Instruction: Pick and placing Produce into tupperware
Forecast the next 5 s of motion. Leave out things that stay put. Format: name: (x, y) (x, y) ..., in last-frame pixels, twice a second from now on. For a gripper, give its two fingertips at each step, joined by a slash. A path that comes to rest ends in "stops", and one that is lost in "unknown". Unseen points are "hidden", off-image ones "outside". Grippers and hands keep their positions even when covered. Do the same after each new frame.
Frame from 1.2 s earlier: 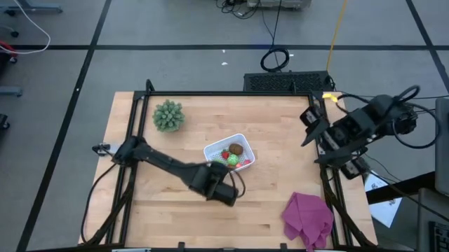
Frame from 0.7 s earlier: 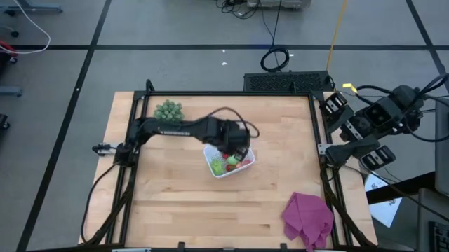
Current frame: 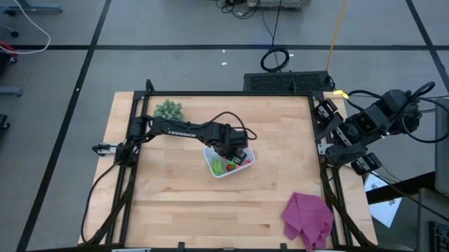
robot's left gripper: (228, 153)/(231, 155) (226, 152)/(230, 155) (225, 151)/(233, 156) (241, 152)/(248, 158) (237, 158)/(243, 169) (202, 161)/(207, 175) (179, 153)/(184, 165) (162, 148)/(168, 157) (173, 152)/(177, 161) (187, 152)/(190, 161) (191, 139)/(193, 148)
robot's right gripper: (328, 156)/(317, 141) (321, 159)/(310, 145) (321, 159)/(310, 145) (321, 159)/(310, 145) (326, 159)/(315, 146) (305, 172)/(297, 160) (338, 157)/(329, 145) (311, 149)/(307, 137) (290, 154)/(288, 144) (282, 150)/(282, 141) (285, 136)/(287, 128)

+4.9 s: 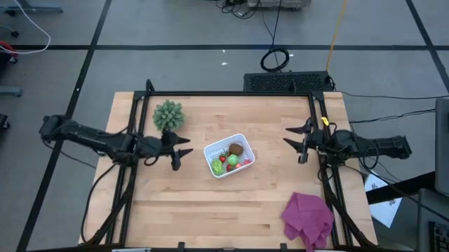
robot's left gripper: (191, 142)/(194, 151) (180, 131)/(182, 140) (177, 137)/(178, 146) stops

